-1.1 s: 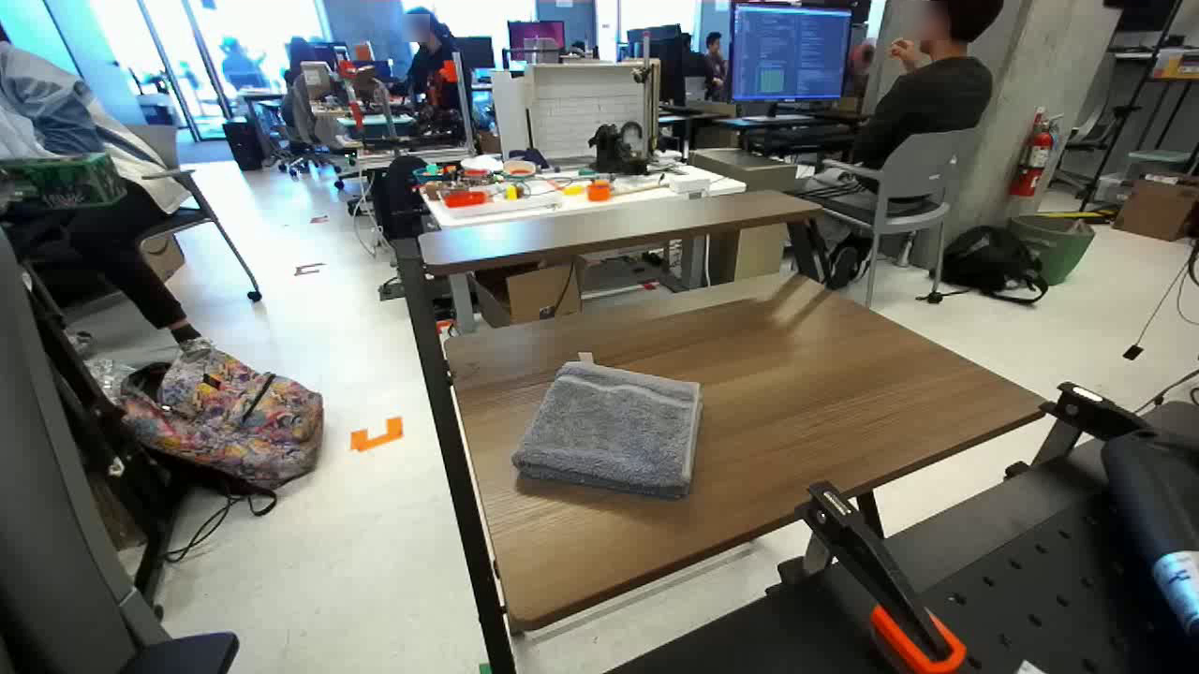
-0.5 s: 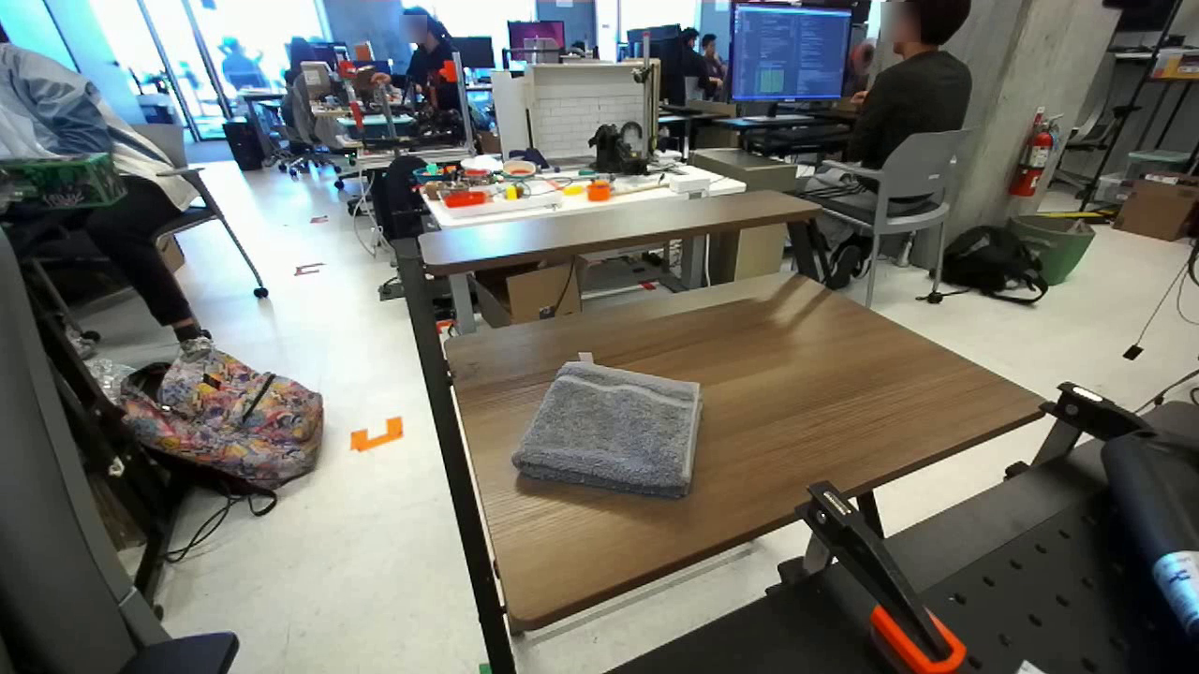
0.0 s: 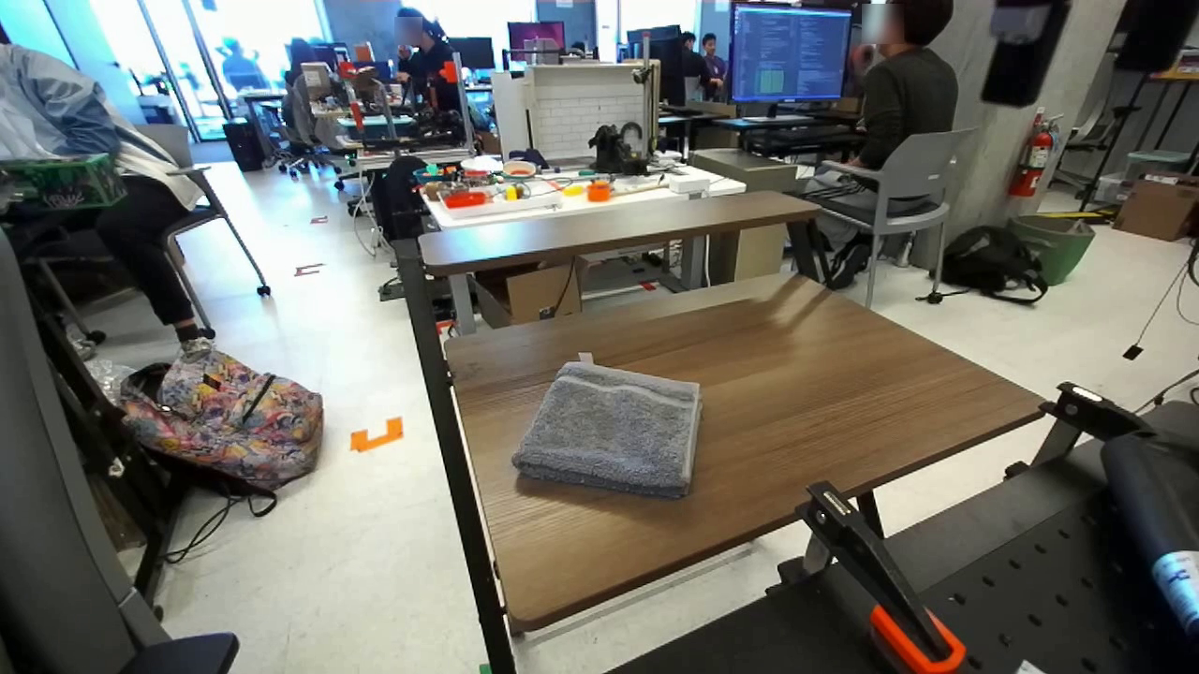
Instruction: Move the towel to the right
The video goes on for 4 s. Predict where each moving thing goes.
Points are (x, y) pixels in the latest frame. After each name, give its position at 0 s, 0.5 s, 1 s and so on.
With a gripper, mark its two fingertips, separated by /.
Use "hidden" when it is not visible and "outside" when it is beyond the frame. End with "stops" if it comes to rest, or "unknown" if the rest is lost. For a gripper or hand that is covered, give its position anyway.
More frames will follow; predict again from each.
folded gray towel: (611, 429) (611, 429) (611, 429) (611, 429) (619, 424) (648, 407) (686, 387) (739, 361) (761, 348)
gripper: (1134, 71)/(1013, 104) (869, 221)/(766, 246) (732, 331)/(642, 352) (646, 390)/(563, 411) (621, 405)/(545, 426) (640, 398)/(569, 418) (696, 368)/(630, 383) (755, 351)/(690, 353) (778, 329)/(715, 320)

